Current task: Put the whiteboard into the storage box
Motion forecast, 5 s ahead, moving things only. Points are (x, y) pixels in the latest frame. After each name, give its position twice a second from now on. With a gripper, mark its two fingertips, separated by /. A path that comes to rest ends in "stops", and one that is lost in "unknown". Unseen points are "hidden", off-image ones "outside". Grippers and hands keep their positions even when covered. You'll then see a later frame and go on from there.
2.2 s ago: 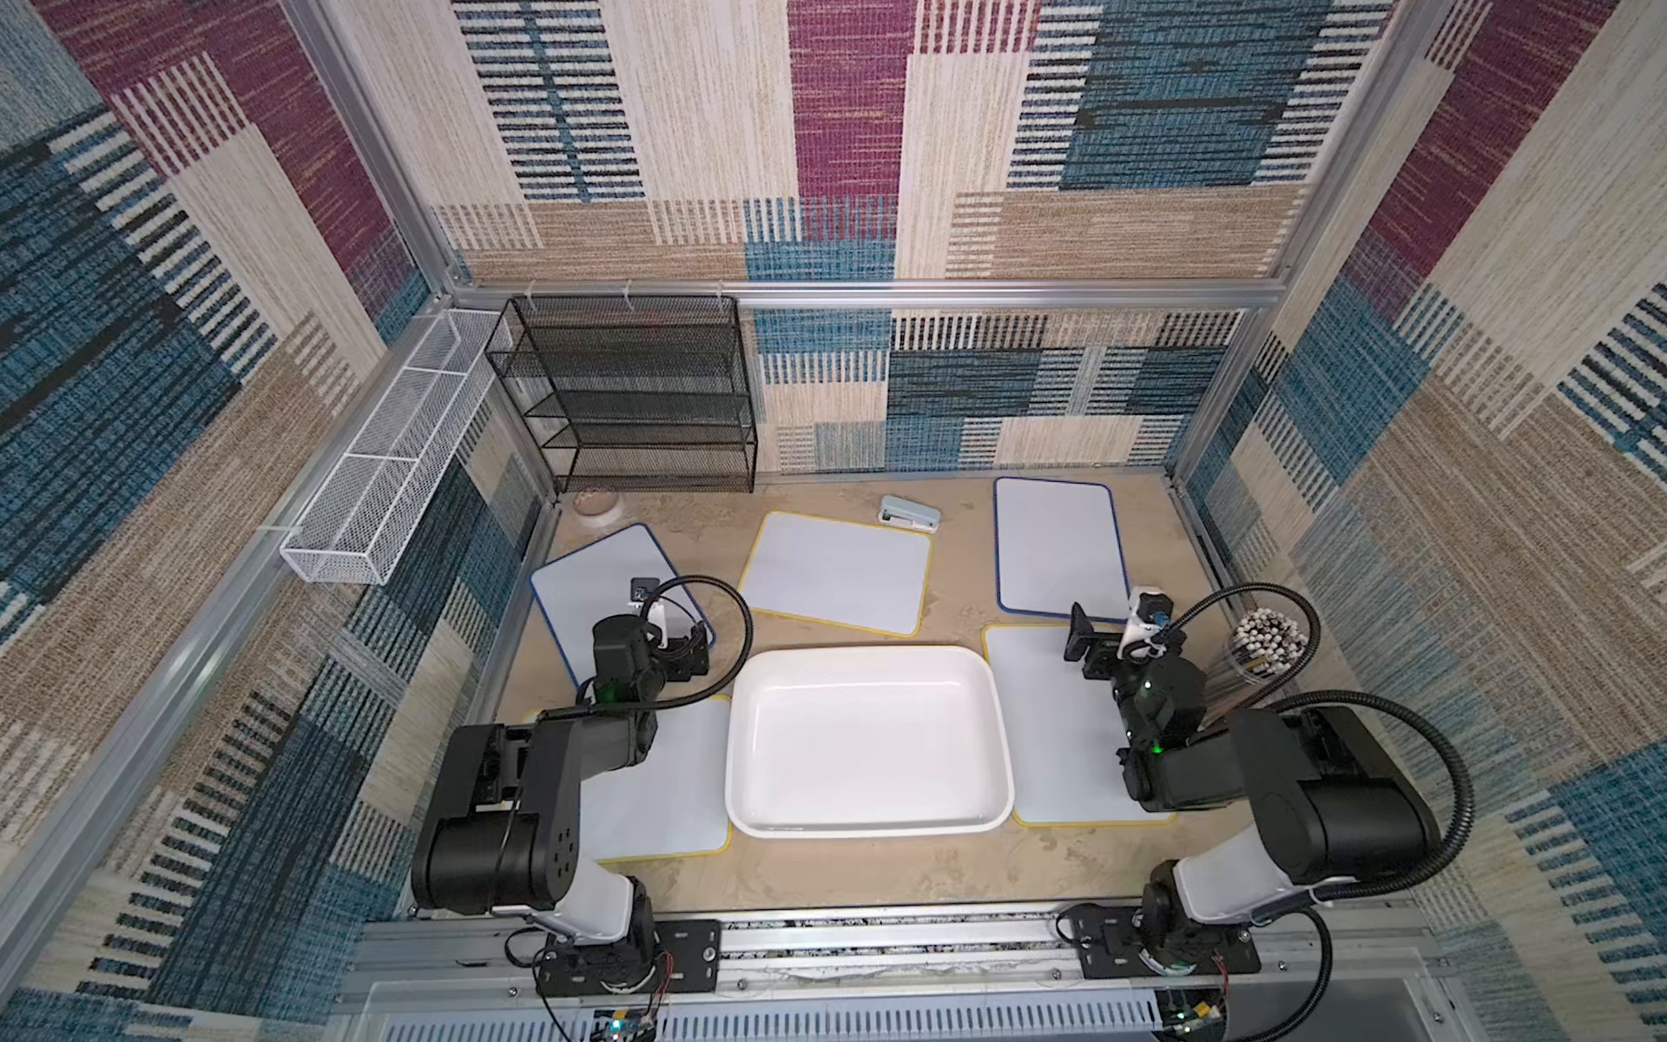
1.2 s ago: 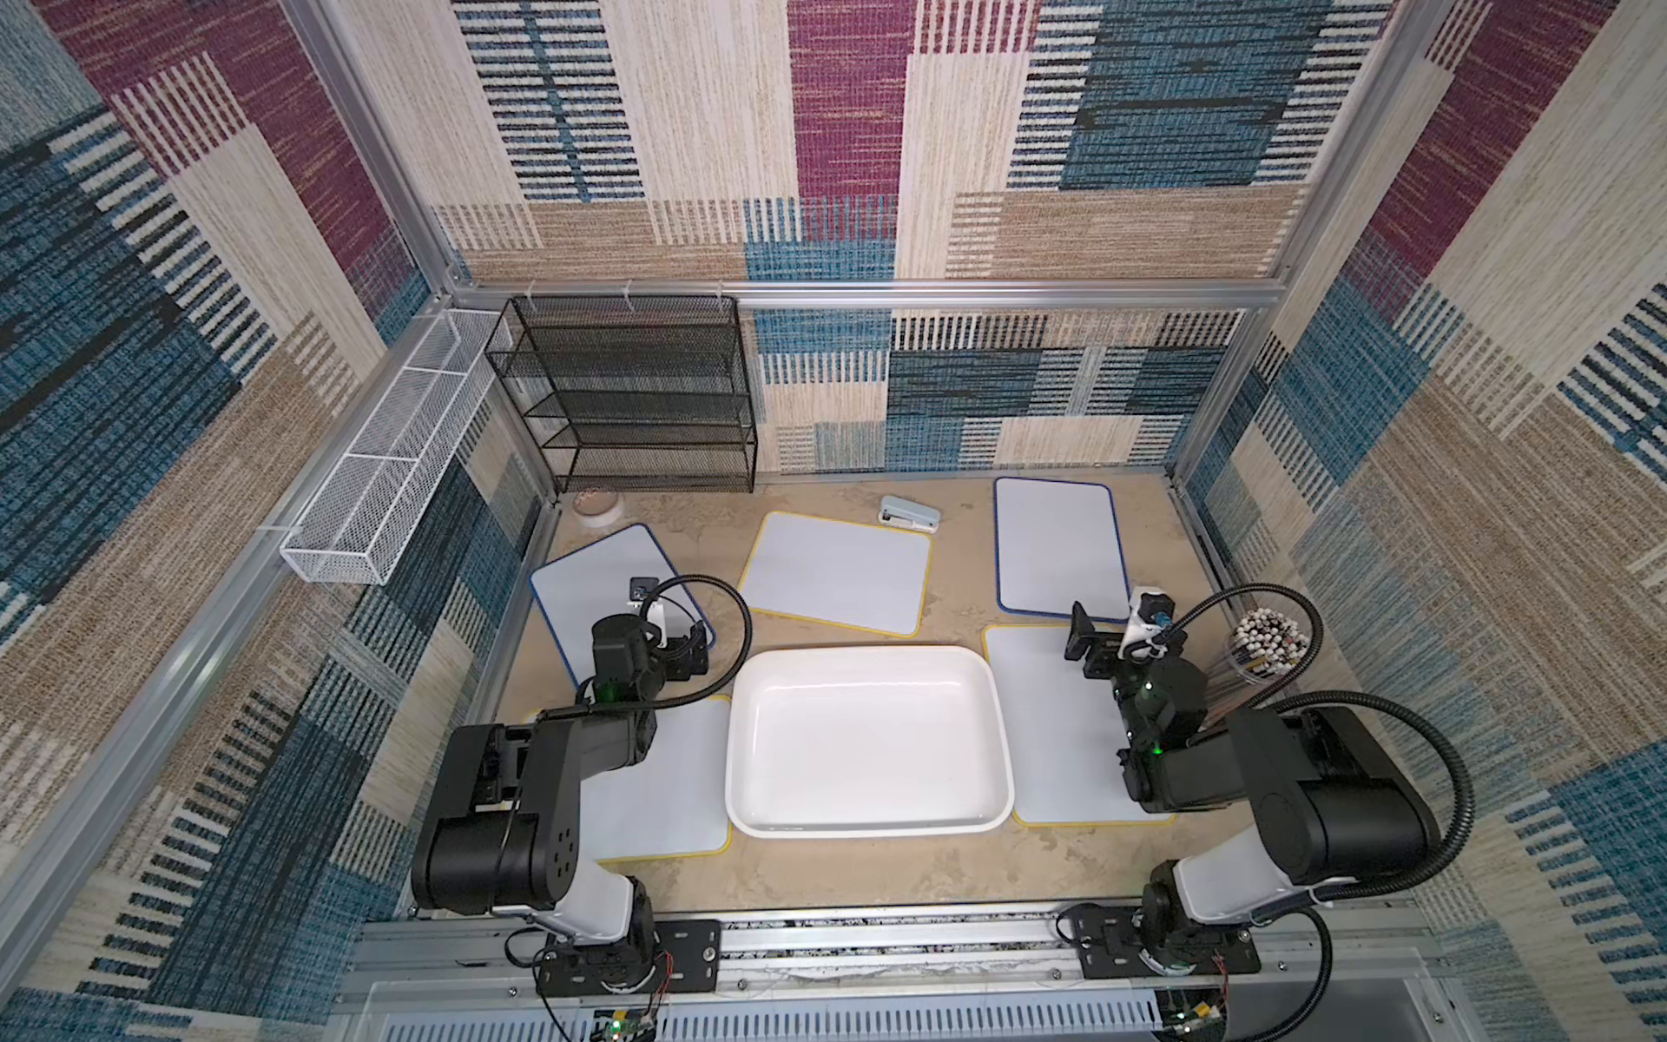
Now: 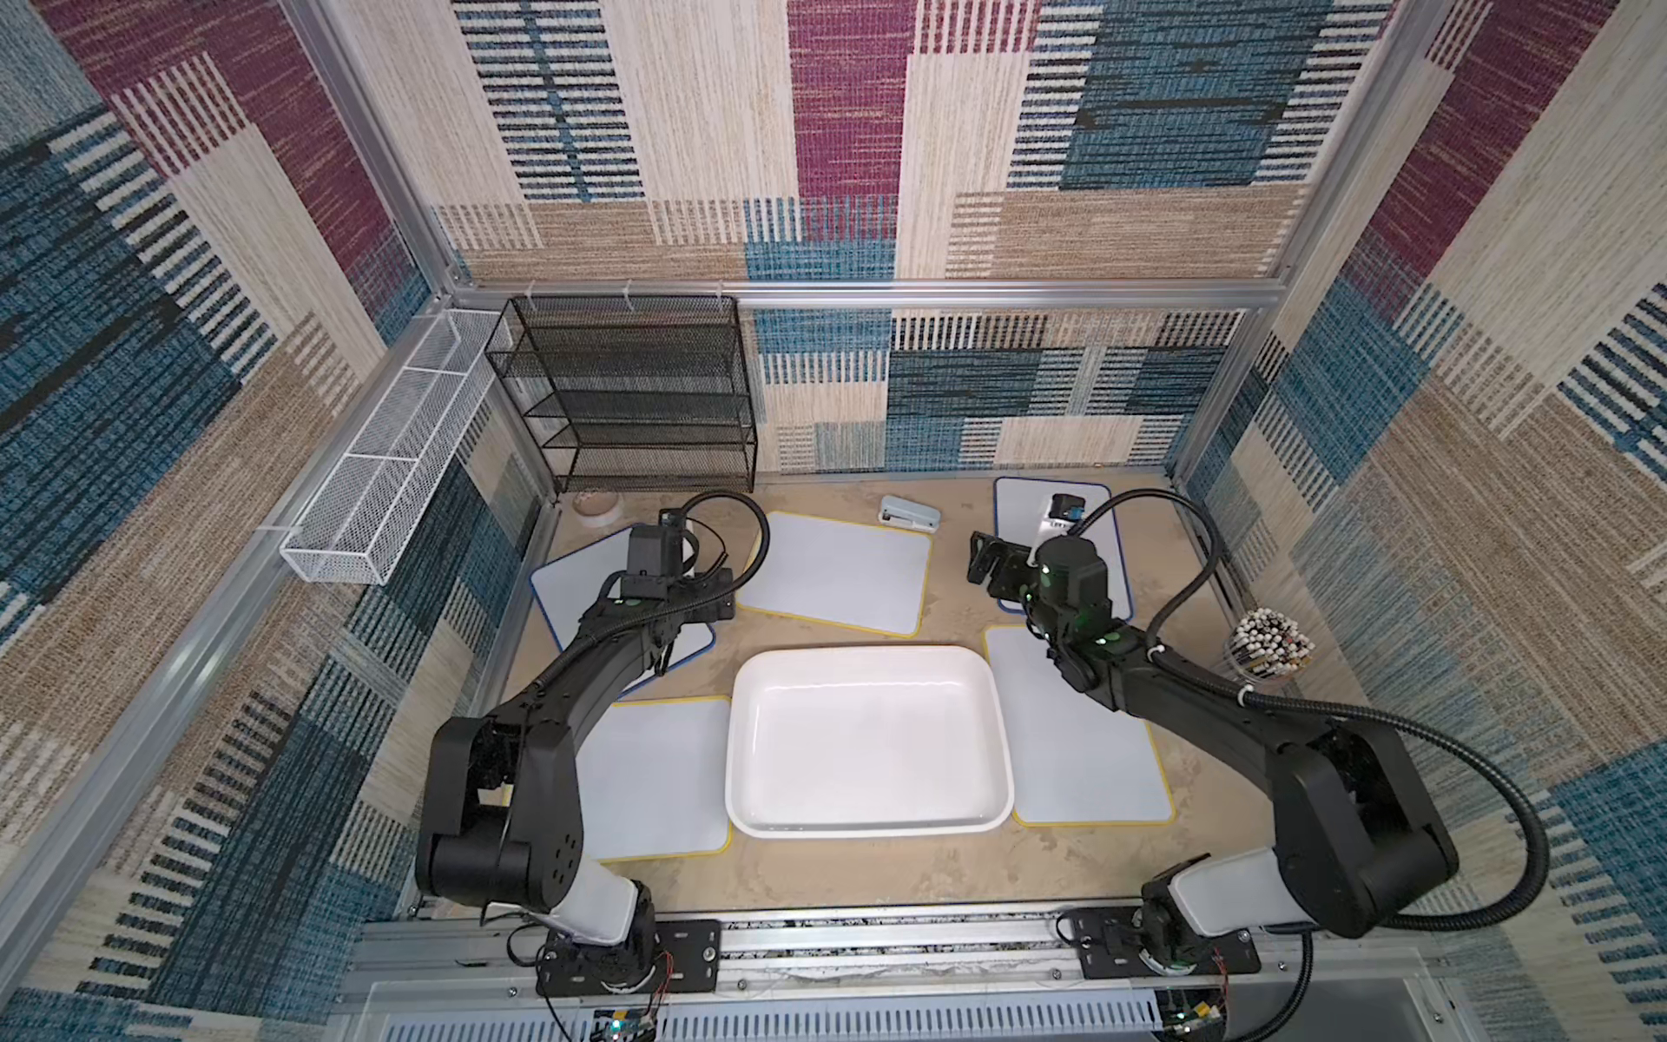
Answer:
left gripper: (734, 578)/(734, 612) (759, 569)/(759, 601) (774, 553)/(774, 584) (777, 544)/(777, 576) (783, 544)/(783, 576) (784, 554)/(785, 588) (786, 575)/(790, 609) (785, 564)/(786, 598) (792, 556)/(793, 589) (802, 555)/(805, 586) (806, 555)/(806, 586)
right gripper: (974, 534)/(969, 576) (910, 545)/(904, 581) (892, 549)/(884, 582) (886, 547)/(877, 578) (886, 545)/(876, 576) (887, 544)/(876, 576) (890, 552)/(880, 583) (889, 538)/(880, 571) (890, 541)/(884, 575) (893, 555)/(888, 589) (879, 556)/(874, 590)

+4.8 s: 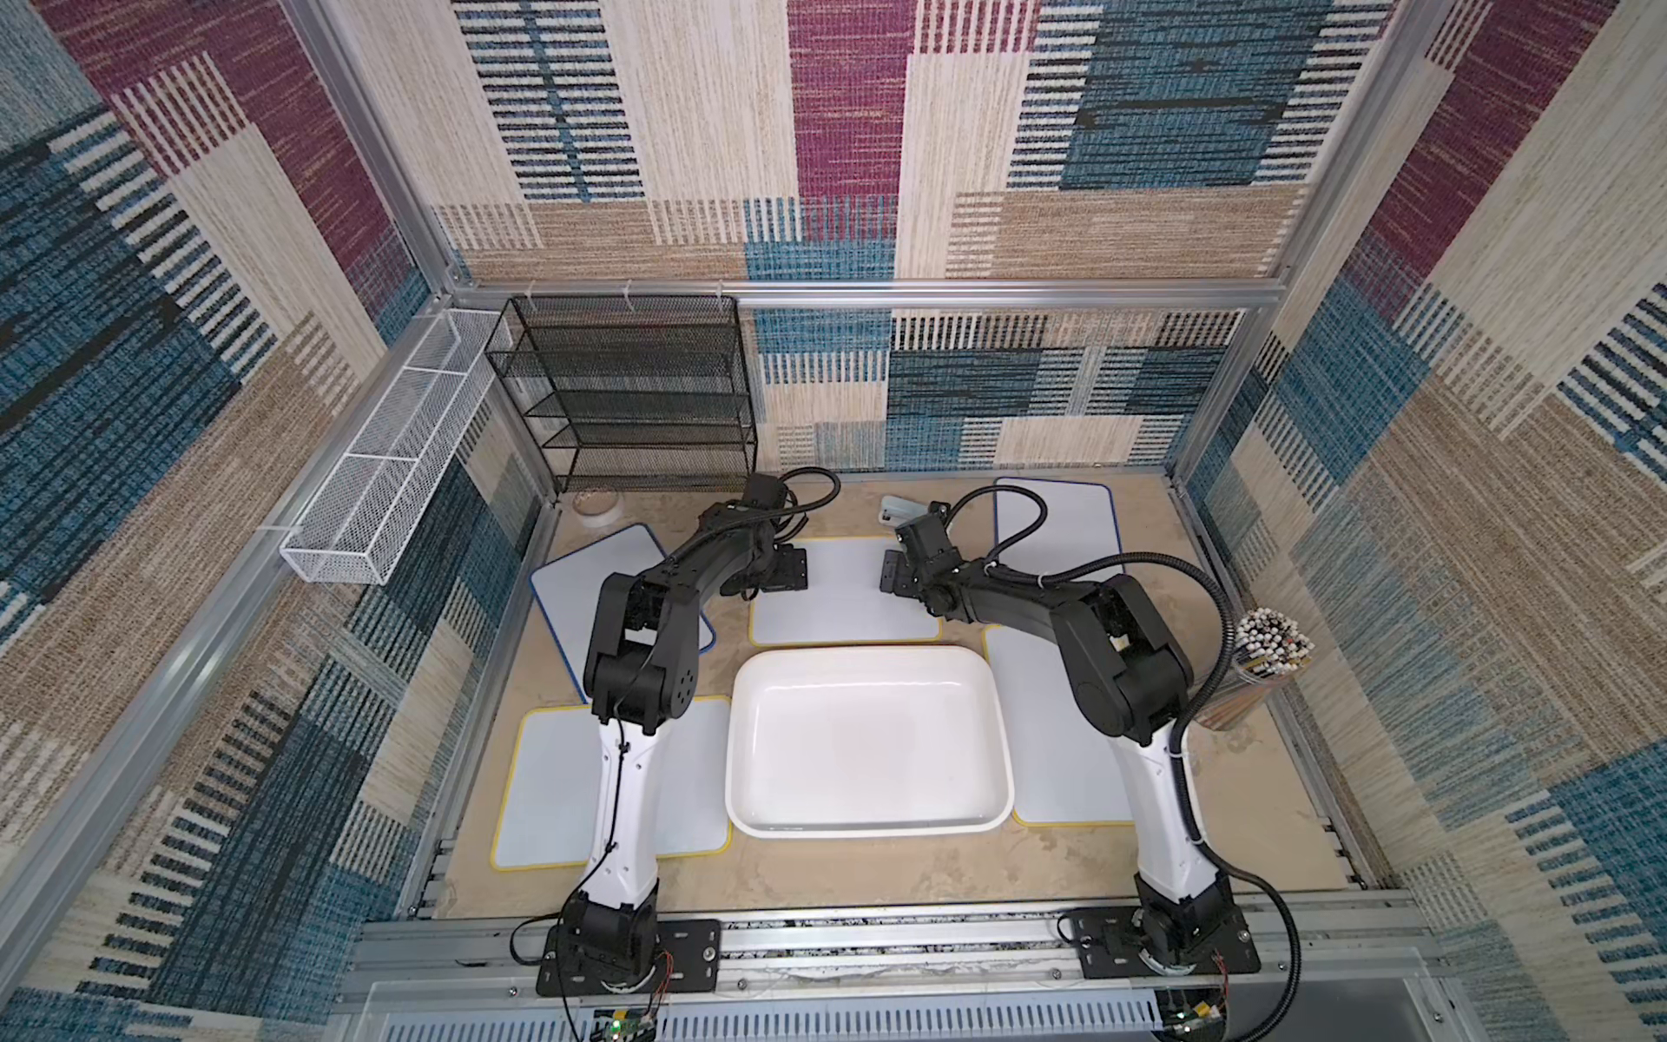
small yellow-framed whiteboard: (844, 589) (839, 591) (839, 591) (839, 591) (845, 589) (851, 586) (857, 584) (862, 581) (863, 577) (877, 559) (898, 532)
right gripper: (886, 555)/(880, 589) (870, 557)/(865, 591) (888, 534)/(878, 565) (896, 539)/(933, 581) (899, 539)/(934, 577) (901, 539)/(936, 574) (904, 539)/(938, 570) (912, 545)/(943, 573) (920, 548)/(949, 575) (931, 528)/(957, 558) (950, 502)/(970, 535)

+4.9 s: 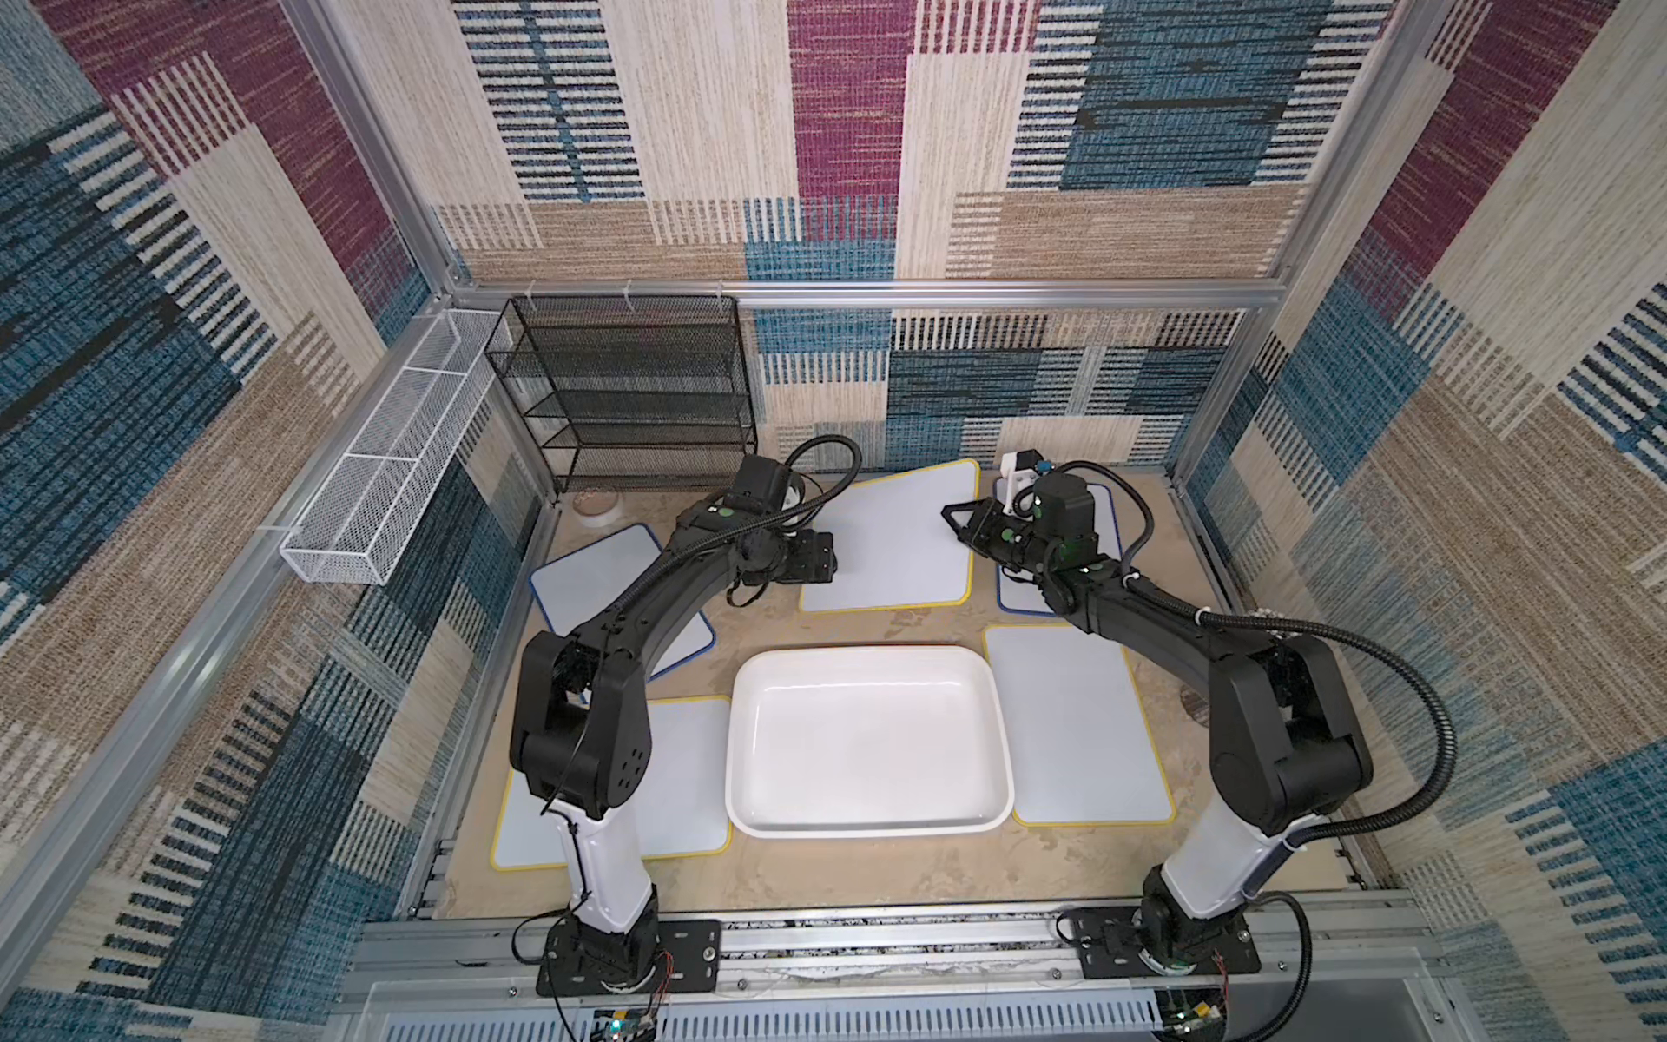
small yellow-framed whiteboard: (891, 539) (927, 503) (986, 505) (1026, 518) (1033, 518) (1036, 514) (1039, 509) (1004, 530) (951, 564) (899, 598) (870, 609)
white storage box: (867, 740) (867, 740) (867, 740) (867, 740) (866, 716) (863, 676) (860, 636) stops
left gripper: (833, 539)/(833, 576) (843, 581)/(843, 622) (878, 654)/(878, 698) (907, 664)/(907, 706) (919, 630)/(919, 670) (915, 590)/(913, 627) (910, 550)/(907, 584) (884, 543)/(881, 582) (850, 553)/(848, 596) (817, 563)/(814, 609) (797, 559)/(794, 606)
right gripper: (943, 508)/(964, 539) (980, 476)/(993, 517) (1040, 479)/(1046, 530) (1081, 494)/(1084, 551) (1088, 490)/(1090, 552) (1091, 485)/(1092, 546) (1093, 480)/(1094, 540) (1057, 499)/(1065, 552) (1007, 528)/(1023, 571) (956, 557)/(980, 590) (926, 569)/(954, 598)

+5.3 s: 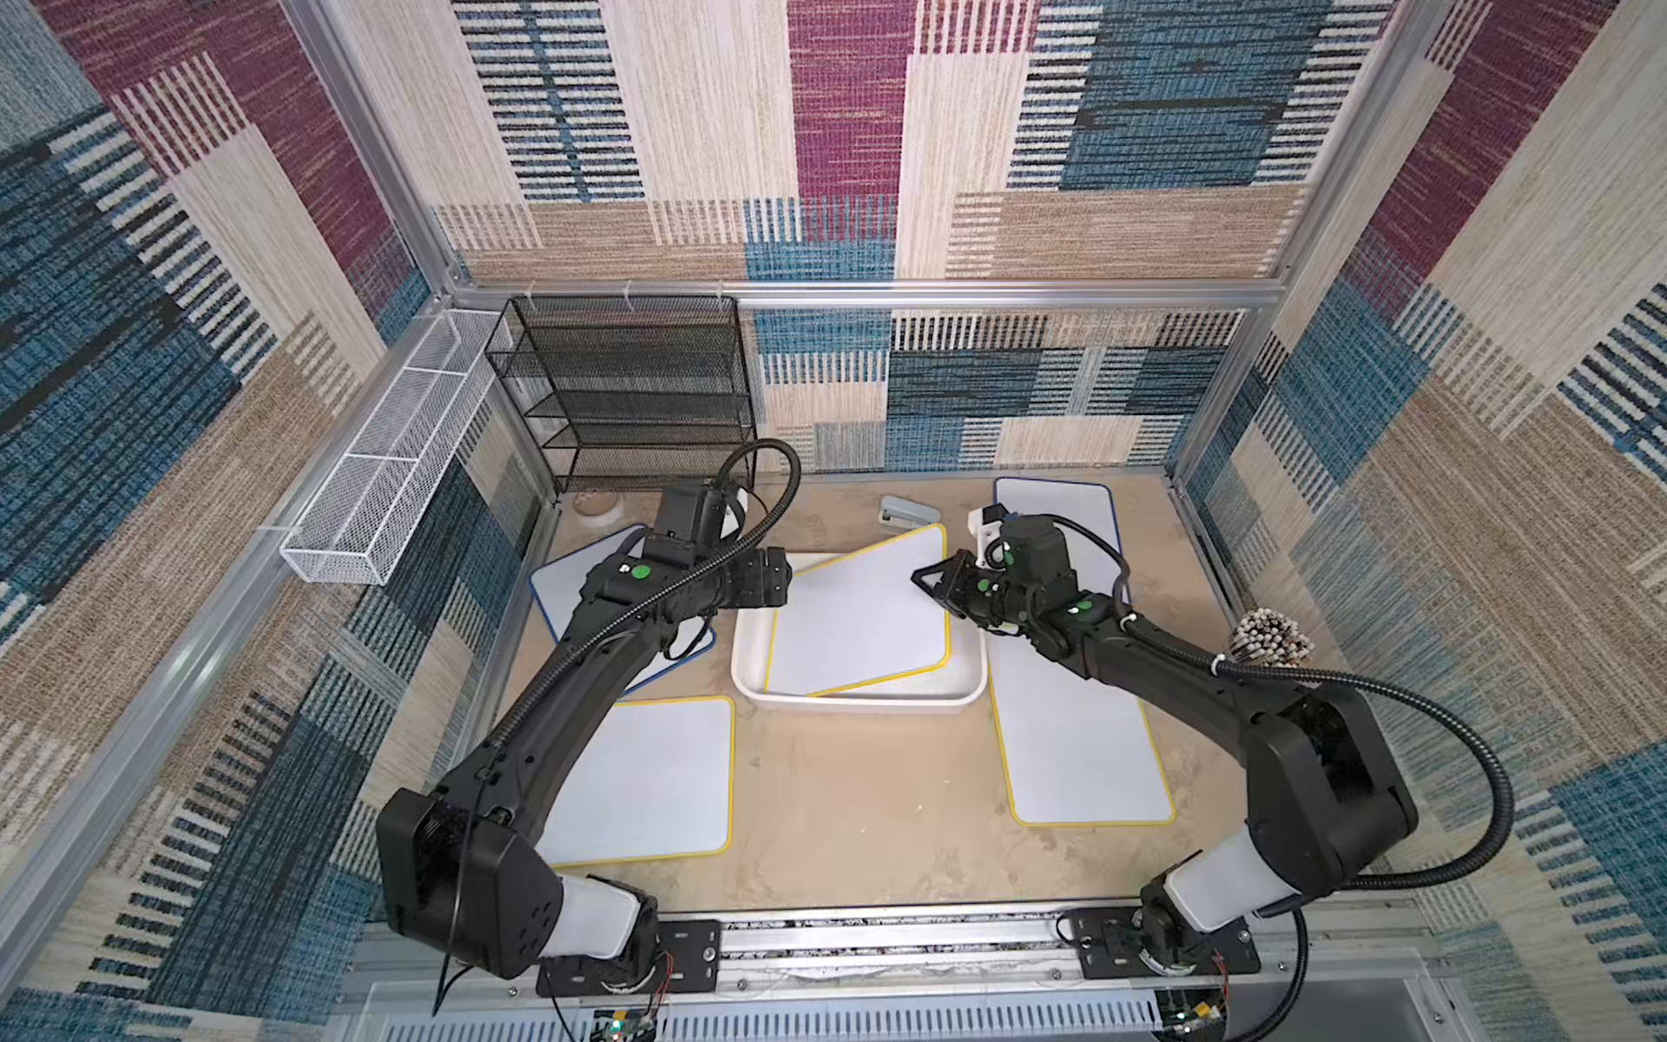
white storage box: (860, 628) (857, 629) (854, 630) (854, 630) (854, 630) (854, 630) (852, 628) (842, 615) (831, 599) stops
right gripper: (912, 573)/(940, 602) (904, 580)/(933, 607) (907, 588)/(936, 612) (912, 578)/(933, 603) (933, 580)/(940, 610) (964, 595)/(957, 632) (962, 595)/(955, 631) (943, 572)/(937, 607) (942, 561)/(933, 597) (966, 589)/(957, 626) (987, 637)/(979, 671)

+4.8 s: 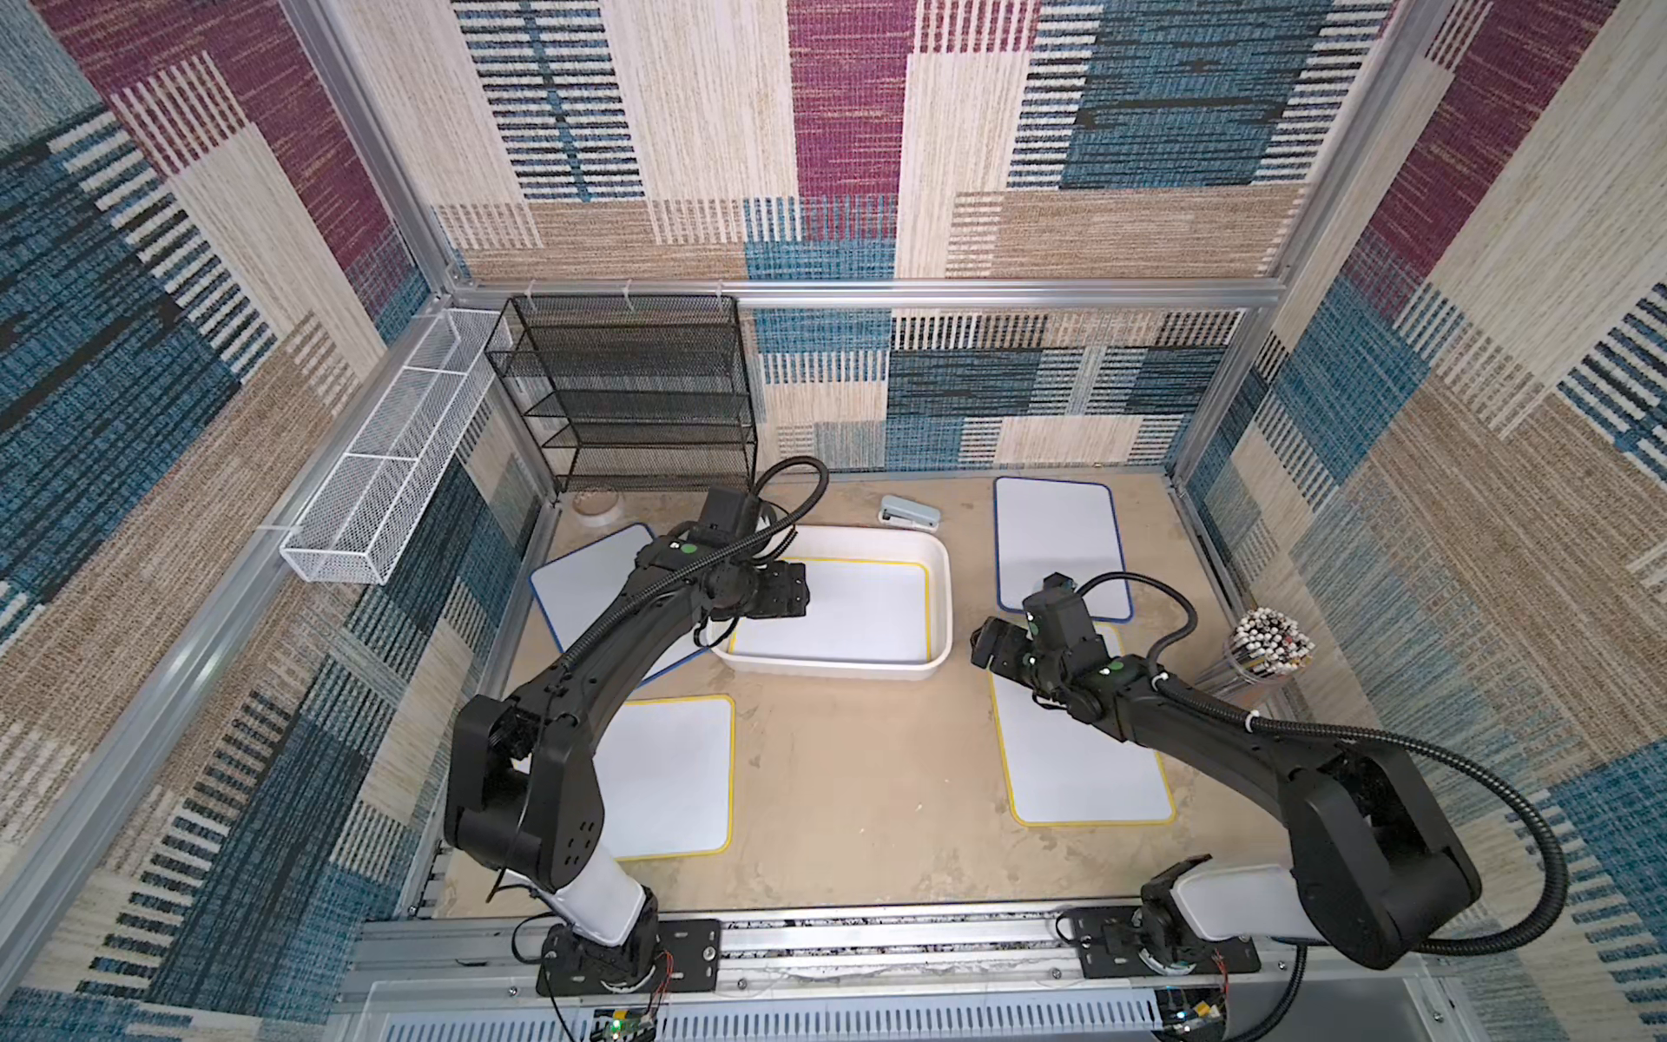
second yellow-framed whiteboard: (1076, 722) (1076, 722) (1076, 722) (1076, 722) (1076, 722) (1061, 726) (1049, 731) stops
left gripper: (805, 570)/(805, 612) (820, 576)/(820, 620) (854, 594)/(849, 636) (862, 597)/(854, 641) (862, 597)/(857, 641) (862, 597)/(857, 641) (889, 619)/(884, 666) (944, 684)/(941, 730) (993, 722)/(992, 762) (1020, 724)/(1019, 762) (1032, 707)/(1029, 743)
right gripper: (982, 625)/(974, 659) (995, 654)/(987, 688) (1039, 612)/(1024, 641) (1063, 610)/(1047, 636) (1076, 617)/(1060, 646) (1074, 617)/(1056, 642) (1069, 624)/(1051, 647) (1064, 634)/(1043, 657) (1064, 639)/(1044, 665) (1067, 643)/(1049, 669) (1073, 653)/(1055, 680)

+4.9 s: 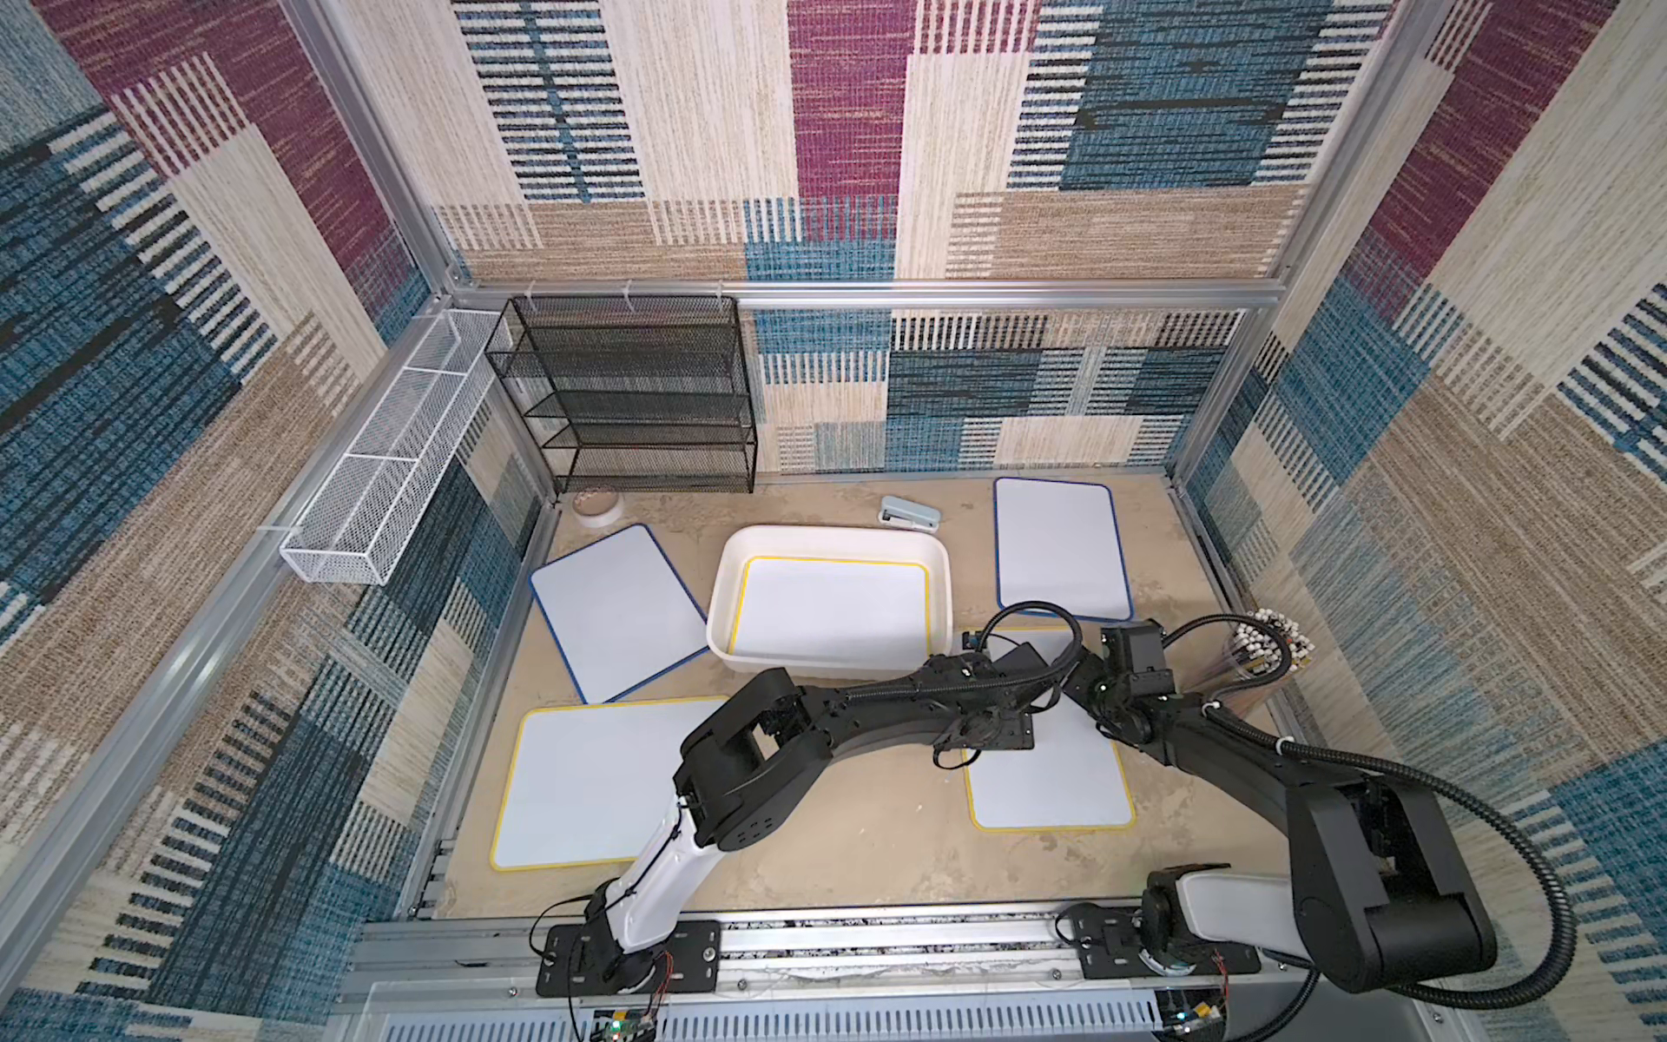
second yellow-framed whiteboard: (1042, 727) (1032, 722) (1018, 728) (1011, 733) (1011, 735) (1009, 730) (1005, 733) (1005, 746) stops
left gripper: (1034, 711)/(1032, 748) (1024, 690)/(1021, 727) (1017, 684)/(1014, 722) (1009, 677)/(1006, 716) (1005, 675)/(1003, 714) (1005, 672)/(1003, 711) (1002, 669)/(1000, 709) (1013, 672)/(1010, 711) stops
right gripper: (1076, 651)/(1058, 677) (1063, 662)/(1047, 693) (1054, 675)/(1037, 707) (1054, 684)/(1034, 717) (1056, 687)/(1035, 721) (1042, 683)/(1025, 718) (1031, 694)/(1039, 726) (1014, 714)/(1074, 783) (1020, 705)/(1083, 795) (1035, 690)/(1090, 781) (1042, 693)/(1097, 784)

